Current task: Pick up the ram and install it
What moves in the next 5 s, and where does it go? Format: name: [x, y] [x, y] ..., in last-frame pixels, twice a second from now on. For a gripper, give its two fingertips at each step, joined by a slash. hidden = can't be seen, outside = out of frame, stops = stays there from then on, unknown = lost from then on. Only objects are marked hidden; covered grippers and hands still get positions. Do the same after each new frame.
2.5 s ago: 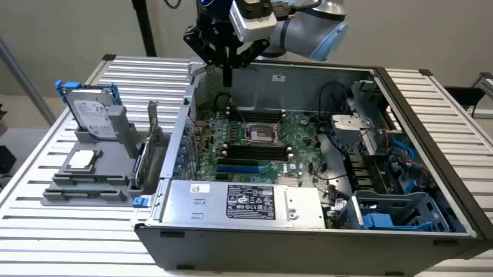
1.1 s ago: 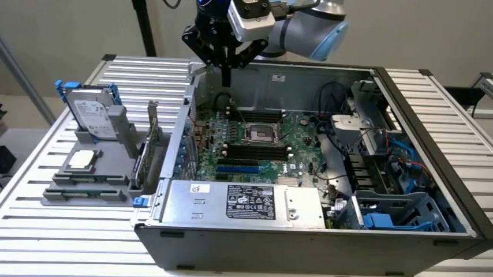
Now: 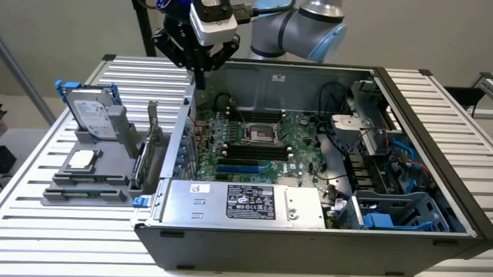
gripper: [199, 87]/[198, 87] [186, 88]/[186, 88] [174, 90]/[174, 90] [162, 91]/[162, 91] [150, 93]/[150, 93] [137, 95]/[136, 95] [123, 98]/[123, 98] [110, 102]/[109, 102] [97, 104]/[96, 104] [83, 107]/[83, 107] [76, 108]/[76, 108]

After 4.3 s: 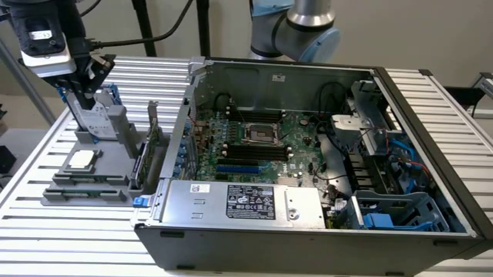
gripper: [89, 106]/[88, 106] [78, 107]/[78, 107] [73, 109]/[73, 109] [72, 109]/[71, 109] [75, 110]/[75, 110] [71, 113]/[71, 113] [64, 121]/[64, 121] [60, 130]/[60, 130] [60, 135]/[59, 135] stops

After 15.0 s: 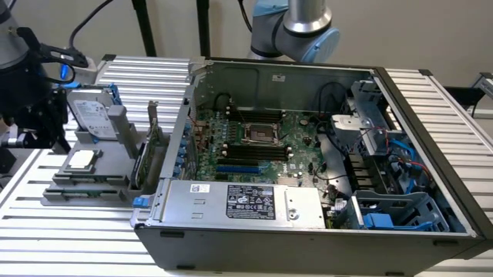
gripper: [63, 151]/[63, 152] [63, 156]/[63, 156] [65, 159]/[65, 159] [68, 161]/[67, 162] [71, 159]/[66, 168] [74, 158]/[66, 174] [76, 162]/[69, 178] [78, 165]/[71, 181] [80, 168]/[73, 184] [82, 171]/[75, 186] [84, 173]/[78, 189]

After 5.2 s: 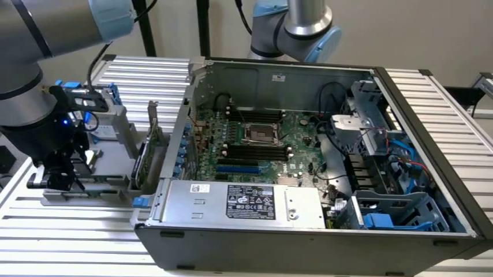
gripper: [85, 174]/[79, 190] [87, 176]/[81, 192] [89, 178]/[83, 193] [90, 180]/[84, 195] [89, 182]/[83, 197] [89, 184]/[83, 198] [89, 184]/[83, 199] [88, 186]/[82, 201] [87, 189]/[83, 200] stops

